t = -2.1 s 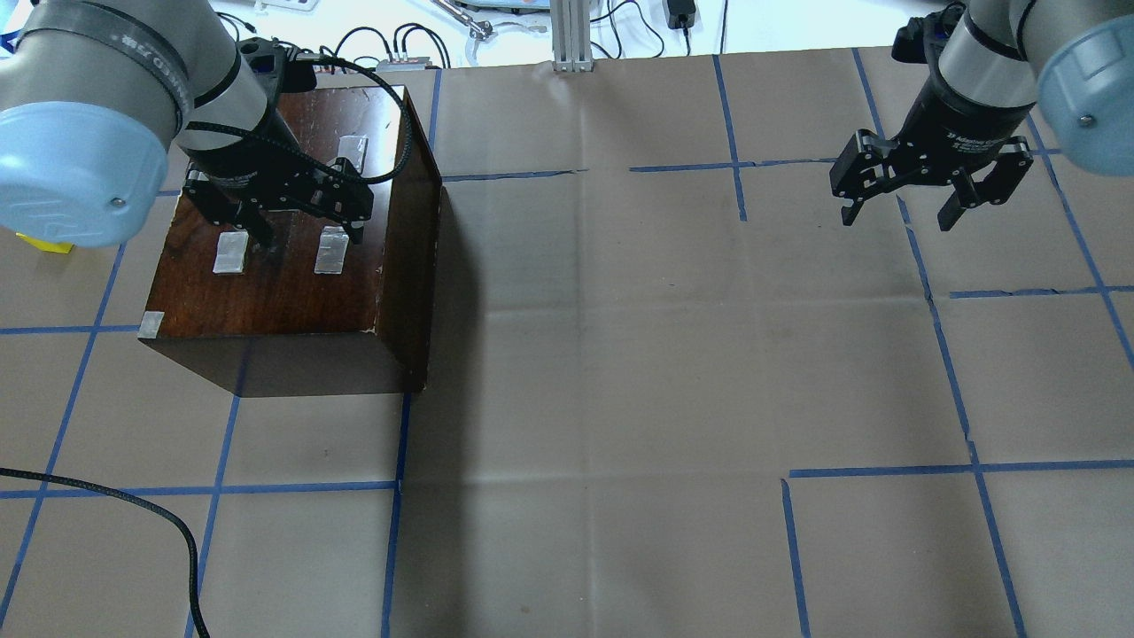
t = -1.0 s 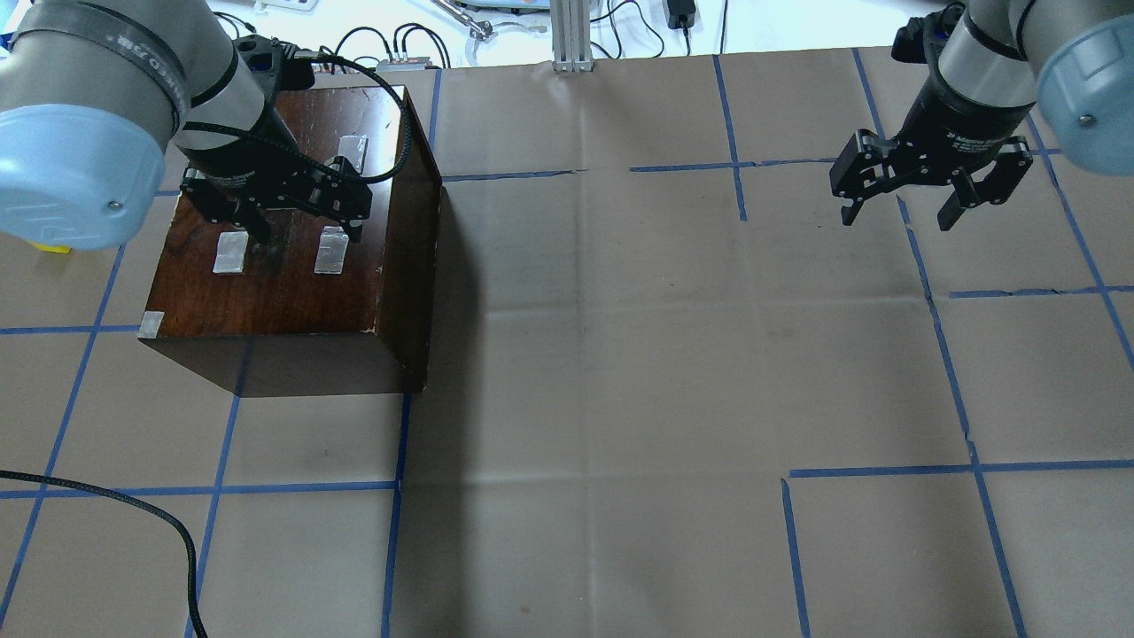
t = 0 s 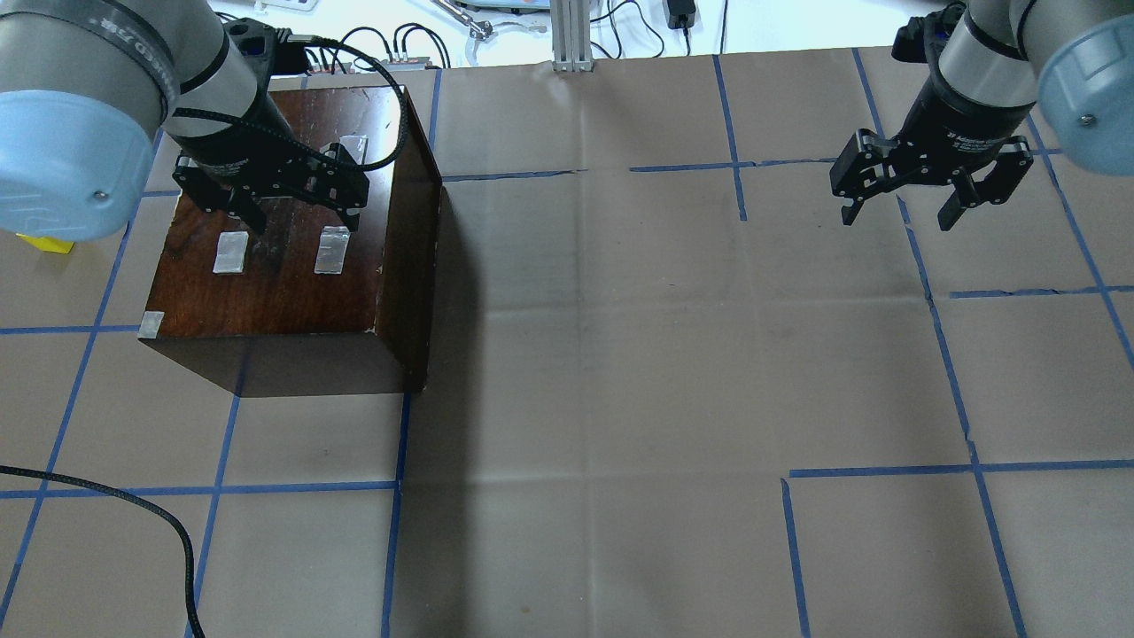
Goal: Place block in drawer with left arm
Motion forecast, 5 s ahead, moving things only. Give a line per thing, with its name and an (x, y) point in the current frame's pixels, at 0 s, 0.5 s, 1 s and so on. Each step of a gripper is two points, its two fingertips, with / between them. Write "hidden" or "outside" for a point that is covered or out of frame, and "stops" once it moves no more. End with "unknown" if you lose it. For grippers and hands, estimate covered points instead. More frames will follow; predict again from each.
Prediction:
robot's left gripper: (271, 239)/(359, 240) (266, 253)/(356, 253) (245, 243)/(336, 242) (143, 223)/(232, 216) (57, 233)/(145, 221) (34, 227)/(115, 217) (78, 229)/(139, 221) (111, 235)/(160, 224) (128, 238)/(173, 225) (137, 240)/(180, 225) (147, 242)/(189, 227)

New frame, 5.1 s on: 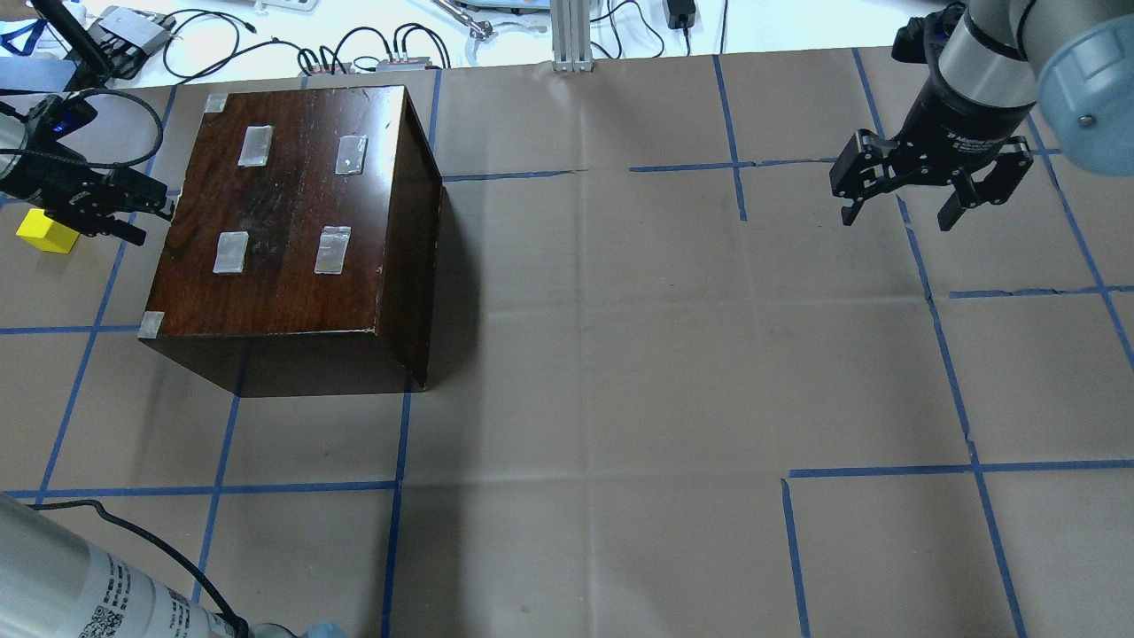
wooden drawer: (280, 241) (280, 241) (280, 241) (277, 241) (272, 241) (254, 241) (234, 241) (210, 241) (192, 241) (182, 241) (173, 241)
robot's left gripper: (148, 243)/(190, 227) (153, 246)/(195, 230) (157, 249)/(198, 233) (158, 249)/(200, 234) (140, 249)/(185, 238) (114, 253)/(163, 245) (89, 255)/(139, 246) (66, 258)/(115, 250) (46, 257)/(94, 251) (27, 261)/(76, 257) (18, 256)/(67, 252)

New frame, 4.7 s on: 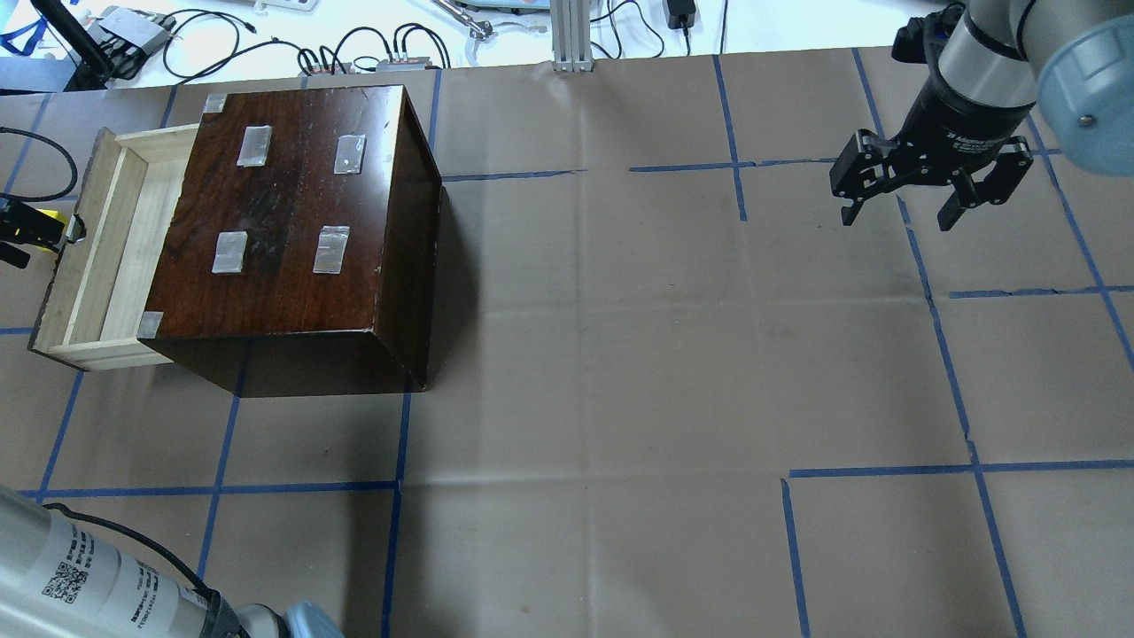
yellow block: (50, 230) (50, 230) (47, 229) (46, 229) (44, 229) (40, 229) hidden hidden hidden (66, 218) (97, 238)
robot's left gripper: (24, 260)/(73, 257) (13, 253)/(63, 251) outside/(26, 236) outside/(28, 231) (23, 233)/(72, 238) (37, 228)/(82, 233) (41, 237)/(68, 240) outside outside (59, 227)/(96, 229) (110, 262)/(145, 262)

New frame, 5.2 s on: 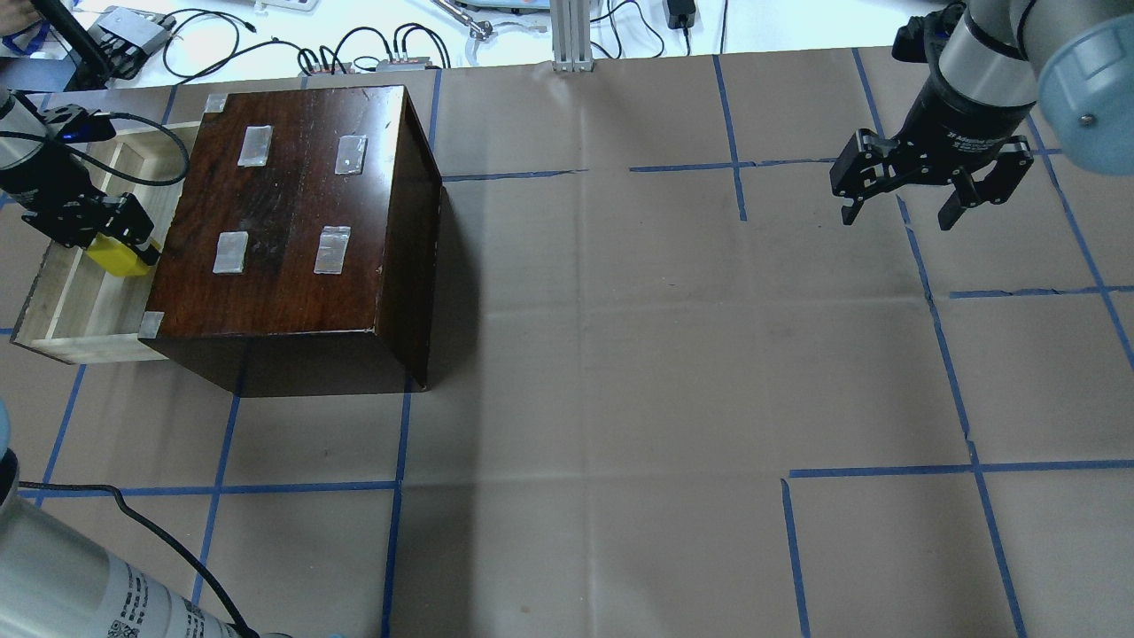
robot's left gripper: (119, 267)/(152, 266) (126, 268)/(160, 267) (125, 265)/(162, 265) (114, 248)/(161, 247) (53, 198)/(122, 199) (110, 183)/(195, 182) (209, 208)/(300, 206) (238, 234)/(329, 229) (264, 229)/(350, 225) stops

